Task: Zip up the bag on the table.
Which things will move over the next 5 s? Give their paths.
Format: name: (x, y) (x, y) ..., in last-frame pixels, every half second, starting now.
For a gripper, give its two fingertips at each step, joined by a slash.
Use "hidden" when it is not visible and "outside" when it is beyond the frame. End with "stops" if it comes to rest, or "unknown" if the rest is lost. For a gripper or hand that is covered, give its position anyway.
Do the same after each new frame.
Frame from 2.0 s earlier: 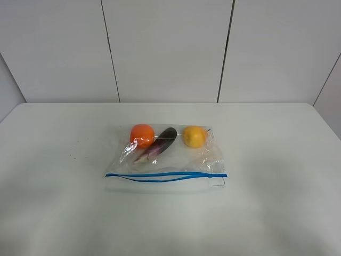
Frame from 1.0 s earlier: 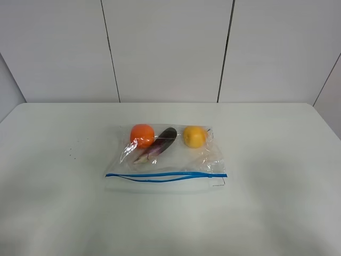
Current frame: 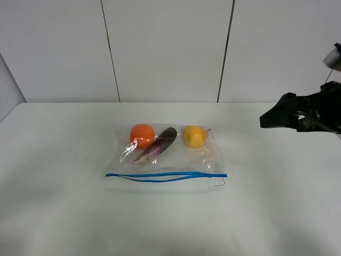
right gripper: (261, 122)/(296, 126) (242, 144)/(258, 155) (230, 148)/(244, 160) (218, 152)/(231, 164) (208, 155)/(220, 167) (206, 156)/(217, 167) (203, 157)/(214, 167) (204, 160)/(212, 167) (206, 163)/(210, 168) (207, 165)/(209, 169) (208, 165)/(209, 169)

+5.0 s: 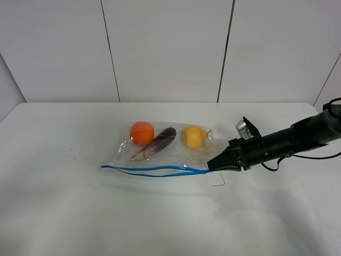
clear plastic bag with blue zipper: (165, 149) (165, 148) (165, 148) (164, 148) (164, 145) (165, 142) stops
orange: (142, 133) (142, 133) (142, 133) (142, 133) (143, 133) (150, 133) (154, 134) stops
purple eggplant: (156, 144) (156, 144) (156, 144) (156, 144) (157, 144) (161, 146) stops
yellow pear: (194, 138) (195, 138) (195, 138) (194, 138) (195, 137) (200, 142) (203, 147) (203, 147) (202, 147) hidden hidden
left gripper: outside outside outside outside outside outside (22, 76)/(61, 107) (71, 75)/(104, 129) (151, 87)/(167, 158) (194, 105)/(194, 165) (198, 107)/(197, 162)
right gripper: (208, 165)/(209, 169) (208, 166)/(209, 169) (208, 165)/(209, 169) (207, 164)/(208, 168) (207, 159)/(208, 163) (210, 150)/(211, 154) (212, 146)/(213, 150) (211, 144)/(212, 149) (210, 142)/(212, 146) stops

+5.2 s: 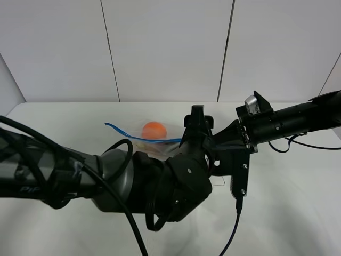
clear plastic bag with blue zipper: (166, 140) (166, 140) (166, 140) (166, 140) (166, 140) (167, 140) (168, 139) (170, 138) (171, 136) stops
orange: (154, 134) (154, 134) (154, 134) (154, 134) (154, 134) (154, 134) (154, 134) hidden hidden (158, 127) (158, 127)
purple eggplant: (163, 147) (163, 147) (163, 147) (163, 147) (163, 147) (163, 147) (164, 146) (165, 144) (167, 141) stops
left gripper: (198, 106)/(196, 161) (198, 119)/(196, 154) (197, 134)/(197, 148) (197, 142)/(197, 145) (196, 142)/(196, 144) (196, 141)/(196, 144) (187, 137)/(187, 139) (168, 128)/(168, 131) (149, 120)/(149, 123) (135, 113)/(135, 116) (125, 110)/(125, 113)

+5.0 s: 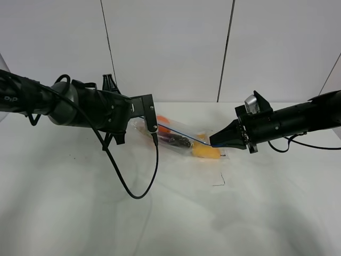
left gripper: (125, 110)/(125, 113) (120, 109)/(120, 112) (116, 110)/(116, 113) (114, 113)/(114, 115) (111, 114)/(109, 121) (67, 126)/(35, 126) outside outside outside outside outside

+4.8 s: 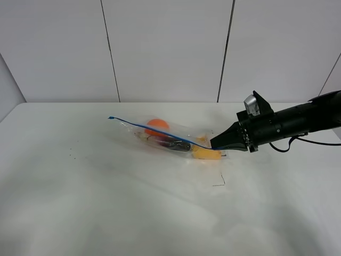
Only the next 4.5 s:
clear plastic bag with blue zipper: (170, 137) (170, 137) (170, 137) (169, 139) (168, 141) (166, 162) (166, 166) stops
orange: (157, 131) (157, 131) (157, 131) (157, 131) (156, 132) (152, 138) (158, 141) stops
purple eggplant: (166, 142) (166, 142) (166, 142) (165, 144) (165, 146) (163, 152) (164, 158) stops
yellow pear: (206, 149) (206, 149) (206, 149) (206, 149) (205, 150) (204, 155) (204, 159) stops
right gripper: (210, 143)/(212, 148) (210, 143)/(212, 148) (210, 143)/(213, 148) (206, 138)/(219, 151) (209, 135)/(227, 149) (253, 146)/(283, 144) (287, 145)/(303, 144) (312, 163)/(318, 165) outside outside

